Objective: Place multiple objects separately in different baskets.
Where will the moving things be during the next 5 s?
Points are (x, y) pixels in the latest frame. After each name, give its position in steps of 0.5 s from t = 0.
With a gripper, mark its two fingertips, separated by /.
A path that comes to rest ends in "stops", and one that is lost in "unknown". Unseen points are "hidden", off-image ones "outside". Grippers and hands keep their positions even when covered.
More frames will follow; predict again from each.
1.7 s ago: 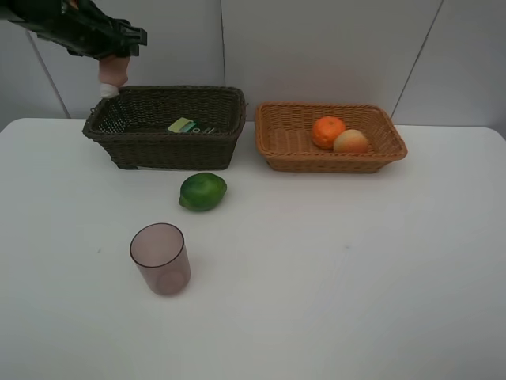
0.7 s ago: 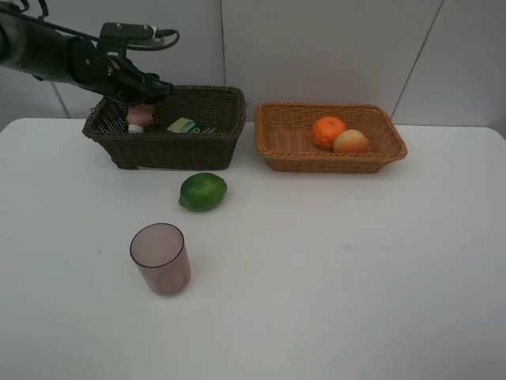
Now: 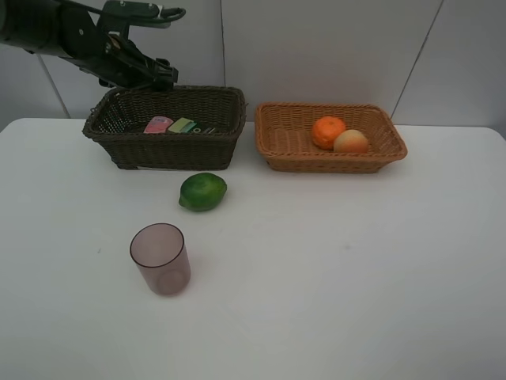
translucent purple cup: (161, 259) (161, 259) (161, 259) (161, 259) (161, 259) (161, 259) (161, 259) (161, 259) (163, 254) (164, 249) (164, 245)
black robot gripper: (133, 90)/(166, 89) (134, 76)/(181, 87) (139, 119)/(189, 139) (127, 162)/(170, 193) (128, 225)/(149, 245) (131, 235)/(150, 250) (141, 244)/(159, 254) (152, 253)/(171, 261) (163, 253)/(178, 262) (166, 248)/(180, 258) (164, 241)/(180, 252)

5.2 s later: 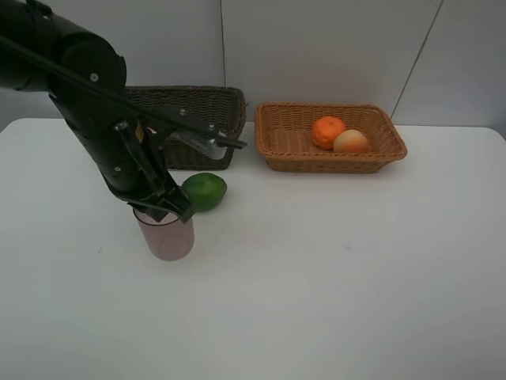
translucent purple cup: (165, 228) (182, 120) (195, 76) (207, 85) (215, 99) (218, 108) (221, 113) stops
black robot gripper: (160, 221)/(185, 223) (170, 113)/(190, 110) (185, 74)/(200, 70) (200, 93)/(214, 88) (207, 107)/(220, 103) (201, 112)/(224, 109) (183, 94)/(216, 93) (151, 96)/(195, 101) (141, 125)/(189, 141) (147, 157)/(193, 177) (154, 164)/(197, 186)

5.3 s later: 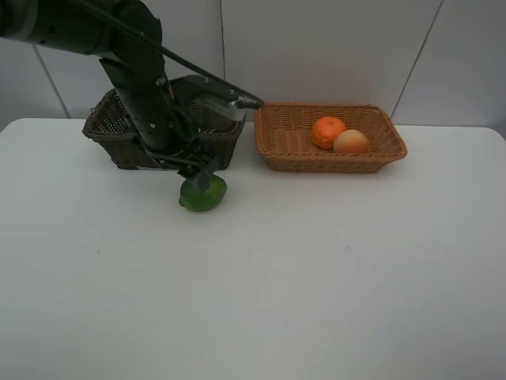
green lime: (203, 192) (203, 192) (203, 192) (203, 192) (204, 192) (205, 194) (206, 196) (208, 196) (245, 157) (282, 117) (293, 115)
black robot gripper: (164, 170)/(203, 193) (178, 176)/(208, 196) (185, 182)/(210, 203) (189, 189)/(212, 212) (192, 192)/(212, 216) (196, 189)/(214, 212) (194, 191)/(217, 213) (193, 192)/(221, 212) (224, 157)/(267, 166) (263, 118)/(304, 124) (279, 115)/(310, 123)

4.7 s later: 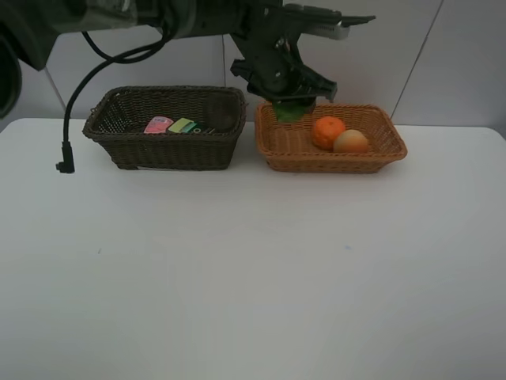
green lime: (289, 105) (295, 121) (292, 126) (297, 133) (300, 139) stops
black robot gripper: (273, 105)/(310, 112) (283, 123)/(311, 131) (278, 126)/(306, 133) (260, 116)/(297, 127) (214, 104)/(262, 114) (107, 85)/(164, 89) outside outside outside outside outside

